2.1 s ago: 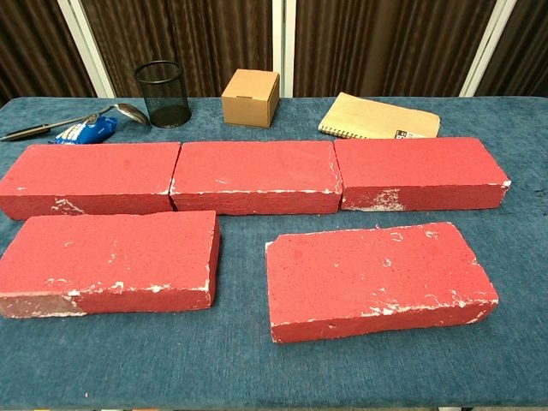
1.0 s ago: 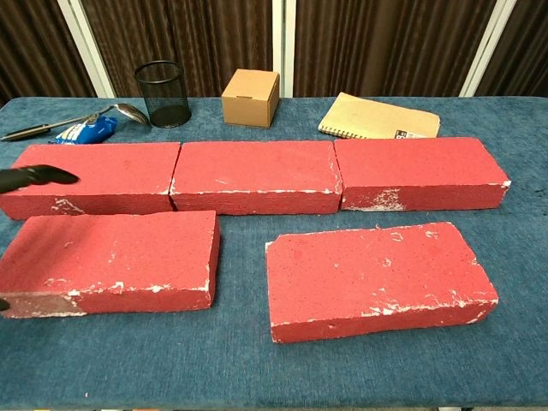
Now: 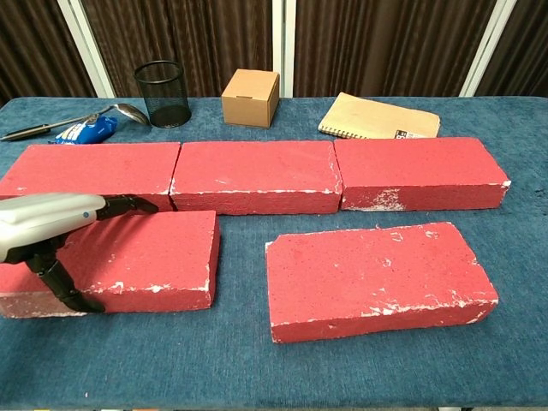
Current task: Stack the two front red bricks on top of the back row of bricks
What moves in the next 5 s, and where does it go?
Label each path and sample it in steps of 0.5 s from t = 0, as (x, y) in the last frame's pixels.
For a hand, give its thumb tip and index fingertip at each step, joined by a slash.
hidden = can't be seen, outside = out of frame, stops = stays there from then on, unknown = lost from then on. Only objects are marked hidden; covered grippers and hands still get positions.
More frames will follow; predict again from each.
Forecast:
red brick with grey patch: (108, 263) (107, 265) (112, 257) (110, 183) (131, 147) (159, 148) (160, 152) (158, 150) (158, 154) stops
left robot hand: (103, 309)/(158, 210) (98, 312)/(152, 212) (104, 302)/(157, 202) (101, 225)/(151, 131) (123, 182)/(169, 104) (150, 177)/(193, 109) (152, 180)/(195, 114) (151, 178)/(192, 111) (150, 183)/(192, 115) stops

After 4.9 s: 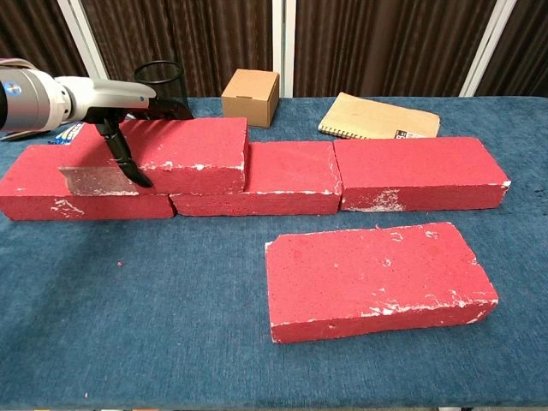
red brick with chipped corner: (376, 281) (376, 281) (376, 281) (376, 281) (376, 281) (376, 281) (373, 279) (367, 274) (365, 272) (362, 271) (366, 267)
left robot hand: (151, 186)/(193, 119) (150, 186)/(195, 118) (149, 178)/(195, 107) (148, 165)/(194, 92) outside outside outside outside outside outside outside
right robot hand: outside outside outside outside (546, 229)/(479, 128) (502, 290)/(408, 185) (446, 312)/(359, 208) (412, 314)/(338, 214) (399, 320)/(330, 219) (394, 315)/(329, 212) (398, 310)/(332, 204)

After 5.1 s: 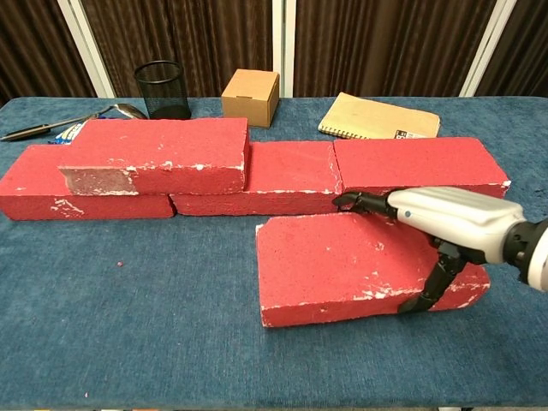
red brick with chipped corner: (366, 266) (399, 168) (408, 109) (379, 128) (364, 143) (353, 148) (346, 150) (341, 152) (338, 153) (334, 154) (333, 151)
right robot hand: (399, 309)/(333, 202) (428, 213)/(366, 104) (429, 144)/(378, 56) (400, 159)/(350, 79) (385, 172)/(335, 95) (374, 175)/(326, 101) (367, 176)/(320, 104) (362, 179)/(316, 106) (360, 180)/(314, 108) (355, 181)/(310, 109) (354, 178)/(310, 105)

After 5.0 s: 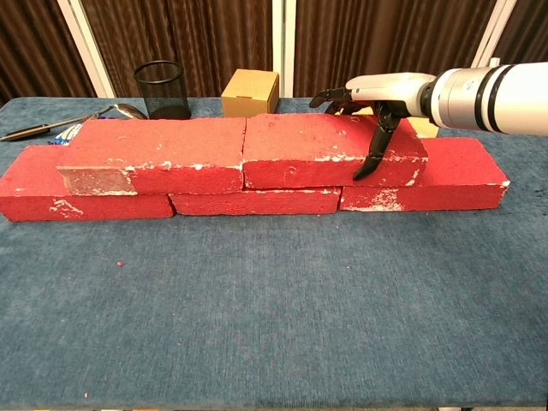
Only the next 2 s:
right robot hand: (354, 178)/(310, 105) (352, 181)/(308, 109) (352, 184)/(307, 113) (355, 176)/(308, 102) (442, 127)/(392, 22)

